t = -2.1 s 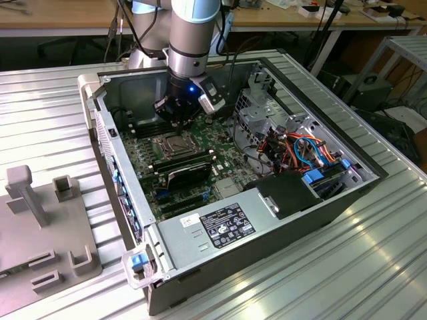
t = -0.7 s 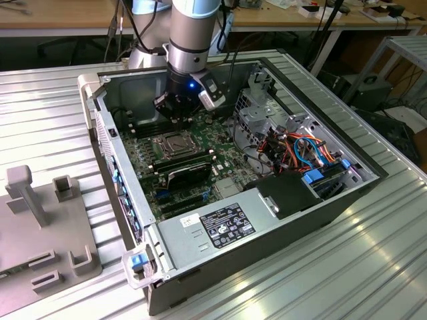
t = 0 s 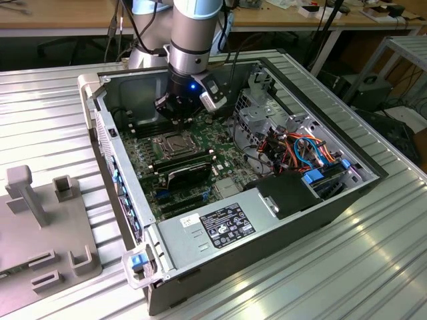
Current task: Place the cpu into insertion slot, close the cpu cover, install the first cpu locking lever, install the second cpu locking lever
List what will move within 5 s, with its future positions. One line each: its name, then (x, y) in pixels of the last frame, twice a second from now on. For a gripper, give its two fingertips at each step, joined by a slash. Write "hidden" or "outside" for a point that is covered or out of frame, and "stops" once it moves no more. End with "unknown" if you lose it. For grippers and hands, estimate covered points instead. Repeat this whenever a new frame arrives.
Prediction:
gripper: (179, 127)/(179, 128) (180, 128)/(180, 128) (180, 129)/(180, 129) (180, 129)/(180, 129) (181, 128)/(181, 128) (181, 126)/(181, 126) (183, 126)/(182, 126) (184, 128)/(184, 128) (185, 130)/(185, 130) (188, 131)/(188, 131) (189, 131)/(189, 131)

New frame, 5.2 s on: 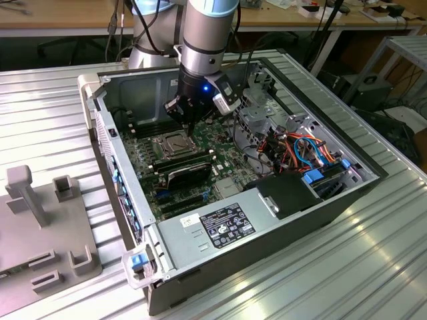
gripper: (189, 131)/(189, 131) (189, 132)/(189, 132) (189, 132)/(189, 132) (189, 132)/(189, 132) (191, 134)/(191, 134) (193, 135)/(193, 135) (198, 141)/(197, 141) (195, 146)/(195, 146) (193, 147)/(193, 147) (192, 147)/(192, 147) (190, 148)/(190, 148)

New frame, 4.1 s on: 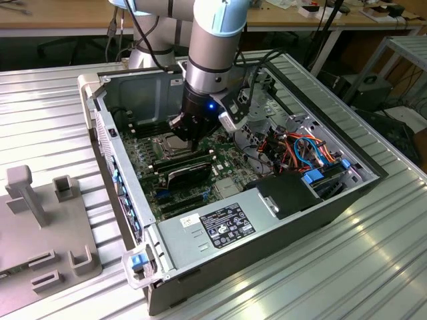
gripper: (193, 147)/(193, 147) (192, 147)/(191, 147) (190, 148)/(190, 148) (188, 148)/(188, 149) (186, 149)/(186, 149) stops

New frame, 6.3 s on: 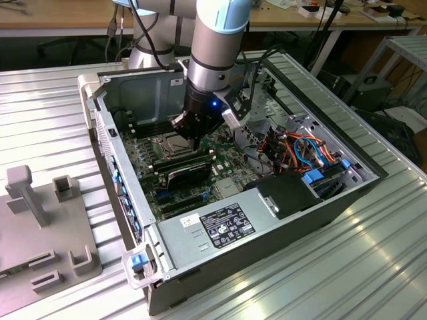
thin metal cpu locking lever: (184, 147) (184, 147) (182, 150) (181, 152) stops
gripper: (195, 145)/(194, 145) (195, 145)/(194, 145) (192, 146)/(192, 147) (187, 149)/(187, 149) (182, 152)/(181, 152) (178, 153)/(178, 153) (175, 153)/(175, 154) stops

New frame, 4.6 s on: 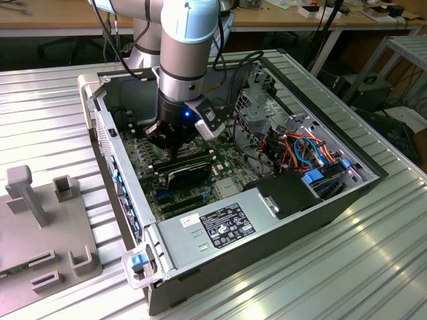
gripper: (173, 154)/(173, 154) (173, 154)/(172, 154) (170, 155)/(170, 155) (168, 155)/(168, 155) stops

